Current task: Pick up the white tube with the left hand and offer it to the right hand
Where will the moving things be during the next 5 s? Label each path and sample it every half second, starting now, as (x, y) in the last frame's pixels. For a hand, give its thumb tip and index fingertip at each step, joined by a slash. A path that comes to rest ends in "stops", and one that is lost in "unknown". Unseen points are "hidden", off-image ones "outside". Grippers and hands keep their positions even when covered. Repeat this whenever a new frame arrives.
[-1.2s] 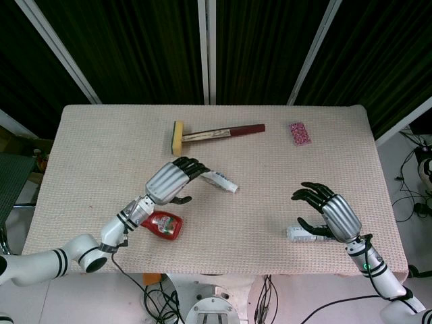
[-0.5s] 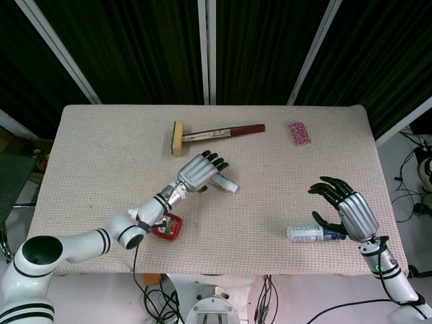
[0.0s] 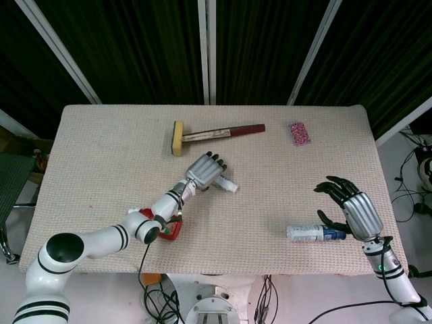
white tube: (217, 179) (215, 178) (211, 177) (211, 178) (222, 187) (229, 196) (232, 201) (231, 202) (229, 202) stops
left robot hand: (209, 186)/(226, 167) (209, 186)/(218, 169) (209, 183)/(213, 171) (211, 183)/(214, 173) (222, 192)/(223, 184) (228, 201)/(228, 193) (231, 207)/(230, 198) (232, 208)/(231, 199) (229, 207)/(230, 198) stops
right robot hand: (318, 211)/(314, 190) (317, 211)/(313, 190) (316, 211)/(312, 191) (317, 210)/(313, 189) (305, 205)/(299, 187) (280, 205)/(271, 189) (264, 204)/(256, 192) (260, 205)/(252, 193) (260, 204)/(253, 195) (259, 203)/(254, 195) (254, 204)/(250, 196)

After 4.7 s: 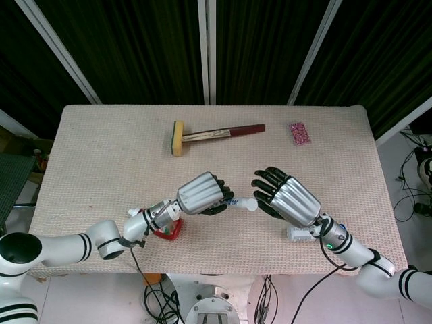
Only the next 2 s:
white tube: (227, 202) (226, 201) (217, 193) (207, 181) (207, 181)
left robot hand: (227, 205)/(229, 198) (227, 205)/(229, 198) (218, 198)/(220, 189) (203, 185)/(209, 175) (201, 182)/(212, 171)
right robot hand: (259, 203)/(254, 194) (252, 205)/(248, 197) (271, 201)/(269, 193) (311, 194)/(312, 189) (320, 194)/(323, 190)

